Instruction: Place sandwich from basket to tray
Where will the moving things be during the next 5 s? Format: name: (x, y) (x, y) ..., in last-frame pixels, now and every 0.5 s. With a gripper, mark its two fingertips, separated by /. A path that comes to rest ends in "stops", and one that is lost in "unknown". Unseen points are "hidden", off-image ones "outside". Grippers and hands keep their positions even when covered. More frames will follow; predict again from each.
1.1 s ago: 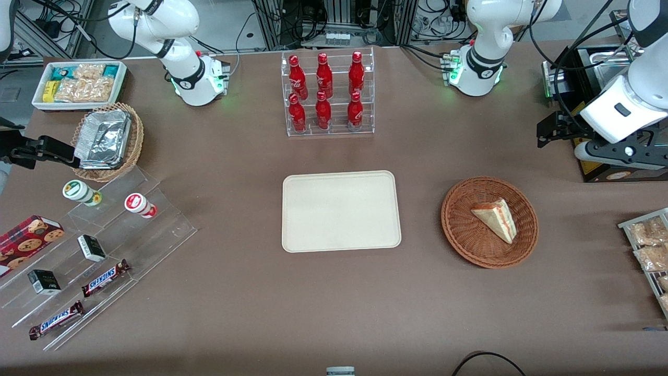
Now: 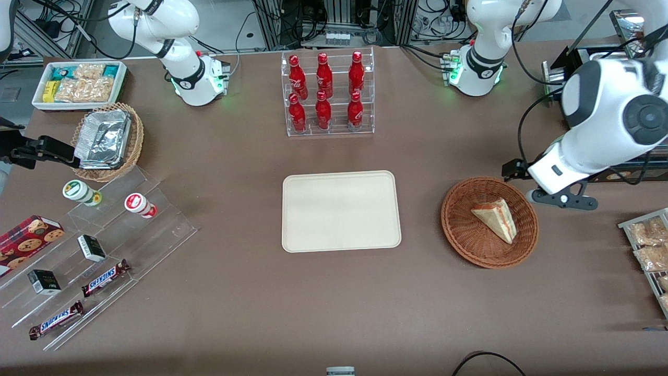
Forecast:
triangular sandwich: (497, 219) (497, 219) (497, 219) (497, 219) (497, 219) (497, 219) (497, 219) (489, 219) (462, 216) (434, 213) (397, 206)
gripper: (507, 179)/(543, 184) (498, 191)/(530, 195) (498, 196)/(529, 192) (501, 207)/(522, 189) (499, 214)/(516, 194) (495, 216)/(511, 196) (491, 219)/(506, 199) (493, 215)/(499, 206) (493, 212)/(498, 209) (439, 199)/(444, 198) (390, 189)/(395, 188)

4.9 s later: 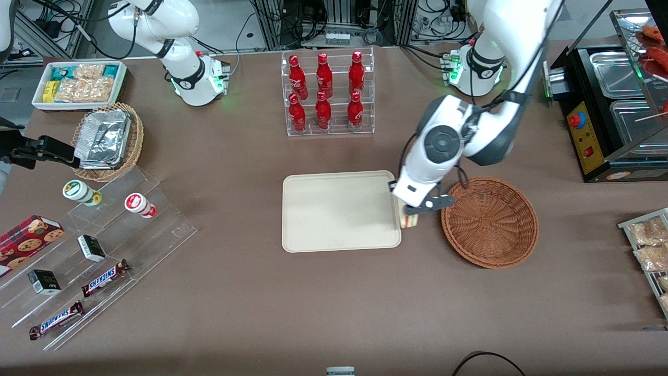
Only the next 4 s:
triangular sandwich: (406, 207) (374, 203) (355, 204) (354, 209) stops
gripper: (405, 191)/(410, 190) (366, 188)/(371, 186) (348, 193)/(353, 191) (349, 201)/(354, 199) (347, 203)/(354, 200) (334, 210)/(359, 199) (363, 217)/(394, 208) (438, 214)/(473, 208) (499, 187)/(537, 186)

